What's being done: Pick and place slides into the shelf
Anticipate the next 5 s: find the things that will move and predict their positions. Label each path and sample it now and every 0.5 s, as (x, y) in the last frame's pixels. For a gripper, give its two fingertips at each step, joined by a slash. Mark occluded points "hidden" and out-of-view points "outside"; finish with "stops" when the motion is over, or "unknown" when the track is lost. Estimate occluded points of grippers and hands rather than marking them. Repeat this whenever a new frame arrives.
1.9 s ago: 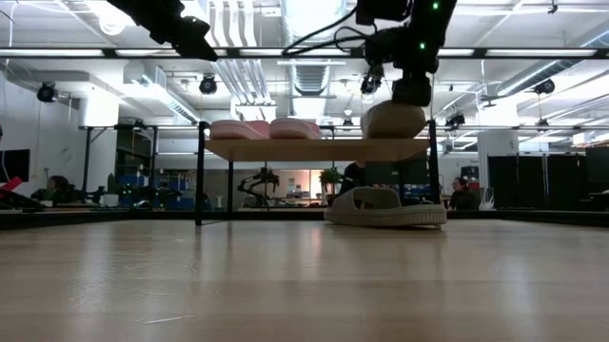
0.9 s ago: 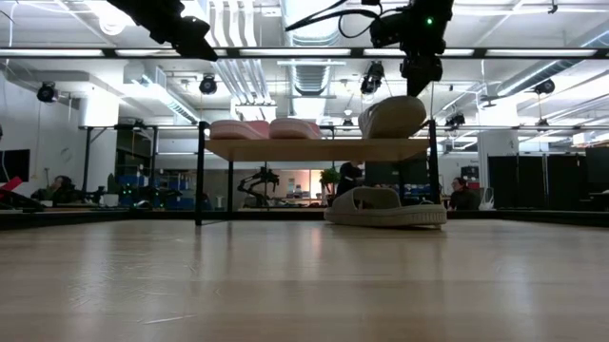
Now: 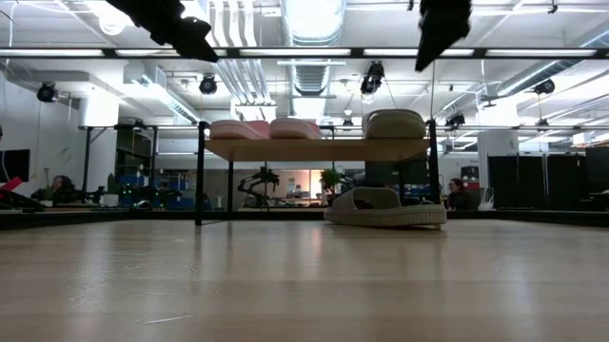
beige slide sandal: (384, 209) (384, 209) (384, 209) (384, 209) (384, 209) (378, 206) (377, 199) (359, 98) (352, 8) (354, 14) (354, 17)
robot's left gripper: (207, 52)/(218, 60) (208, 54)/(219, 62) (208, 55)/(219, 62) (208, 55)/(220, 62) (208, 55)/(220, 62) (208, 56)/(219, 63) (210, 56)/(221, 64) (239, 46)/(240, 47) (250, 2)/outside (267, 13)/(250, 4) (258, 22)/(241, 15)
robot's right gripper: (417, 72)/(418, 63) (452, 74)/(439, 72) (449, 169)/(431, 153) (443, 212)/(429, 192) (428, 226)/(418, 206) (422, 218)/(419, 211) (419, 196)/(418, 195) (455, 50)/(453, 50) outside outside outside

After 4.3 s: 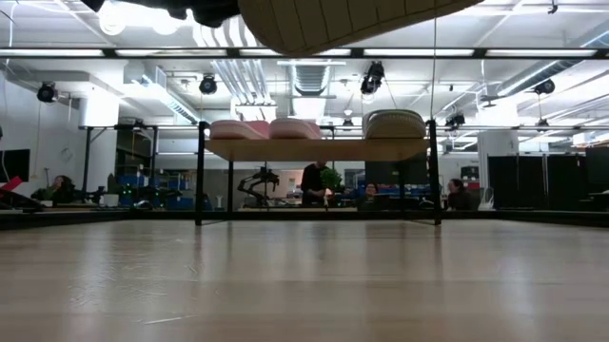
beige slide sandal: (354, 11) (354, 17) (356, 14) (357, 13) (358, 12) (355, 9) (350, 6) (316, 15) (311, 53) (318, 63) (325, 72)
robot's left gripper: (256, 5)/outside (261, 19)/(245, 12) (253, 33)/(235, 27) (266, 23)/(252, 16) (288, 10)/(273, 2) (291, 12)/(290, 12) (287, 1)/(287, 1) (282, 19)/(282, 19) (295, 50)/(295, 50) (302, 68)/(302, 69) (316, 80)/(317, 81)

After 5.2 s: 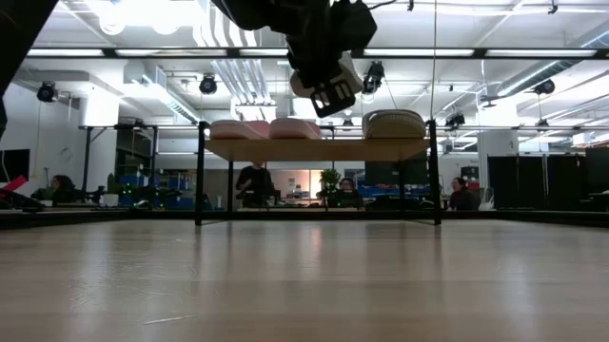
beige slide sandal: (327, 76) (374, 63) (393, 41) (401, 35) (420, 23) (432, 15) (431, 15) (428, 17) (427, 16) (420, 16) (392, 25)
robot's left gripper: (317, 77)/(317, 78) (350, 63)/(351, 63) (366, 35)/(366, 36) (365, 33)/(365, 34) (374, 24)/(374, 25) (387, 4)/(389, 6) outside outside outside outside outside
robot's right gripper: outside (450, 24)/(446, 5) (440, 26)/(436, 8) (439, 27)/(435, 10) (442, 38)/(438, 21) (440, 35)/(437, 27) (441, 34)/(440, 31) (437, 33)/(435, 29) (436, 34)/(434, 30) (432, 28)/(430, 24) (424, 31)/(422, 28)

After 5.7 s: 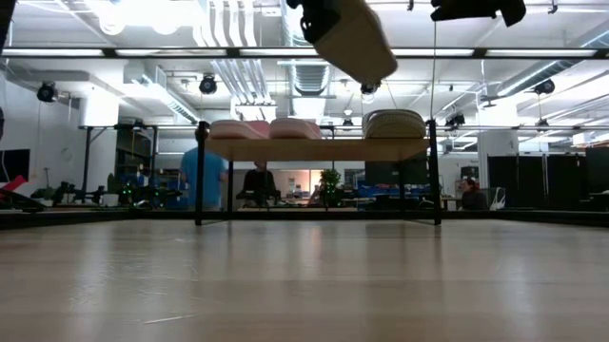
beige slide sandal: (353, 38) (331, 77) (323, 97) (327, 102) (332, 107) (334, 109) (335, 110) (338, 115) stops
robot's left gripper: (344, 16)/(344, 16) (321, 45)/(321, 45) (320, 84)/(320, 84) (327, 78)/(327, 78) (331, 96)/(331, 96) (338, 86)/(338, 86) (335, 94)/(335, 94) (341, 107)/(341, 107) (342, 105)/(343, 110) (338, 86)/(346, 110) (340, 81)/(347, 105)
robot's right gripper: (432, 18)/(433, 6) (443, 3)/outside stops

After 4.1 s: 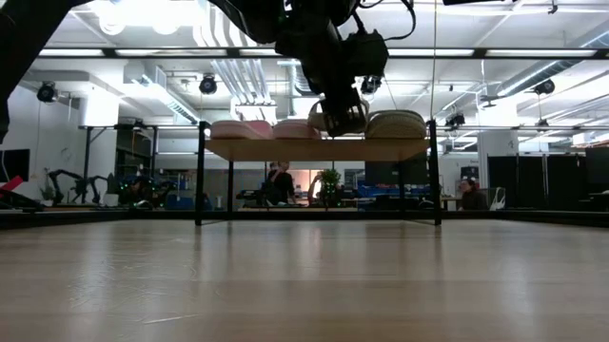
robot's left gripper: (342, 104)/(344, 112) (338, 85)/(345, 110) (341, 82)/(348, 107) (340, 80)/(346, 104) (344, 80)/(351, 103) (349, 82)/(352, 106) (351, 79)/(354, 103) (353, 75)/(354, 97) (356, 83)/(355, 104) (352, 90)/(352, 101) (349, 91)/(349, 92)

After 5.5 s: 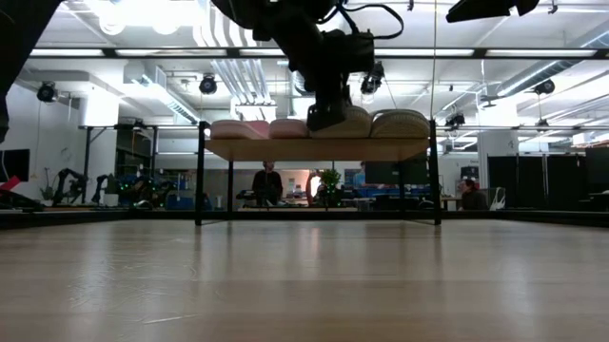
robot's left gripper: (349, 114)/(349, 116) (348, 107)/(348, 129) (347, 91)/(347, 115) (349, 74)/(349, 99) (324, 15)/(324, 15) outside (181, 21)/(181, 21) (155, 38)/(155, 38) (148, 96)/(148, 96) (151, 106)/(151, 106) (151, 105)/(151, 105)
robot's right gripper: (447, 20)/(450, 15) (447, 20)/(450, 15) (447, 20)/(450, 15) (447, 20)/(450, 15) (447, 20)/(450, 15) (447, 21)/(450, 17) (447, 24)/(450, 20) (449, 30)/(452, 26) (449, 31)/(451, 29) (434, 28)/(426, 37) (392, 83)/(392, 83)

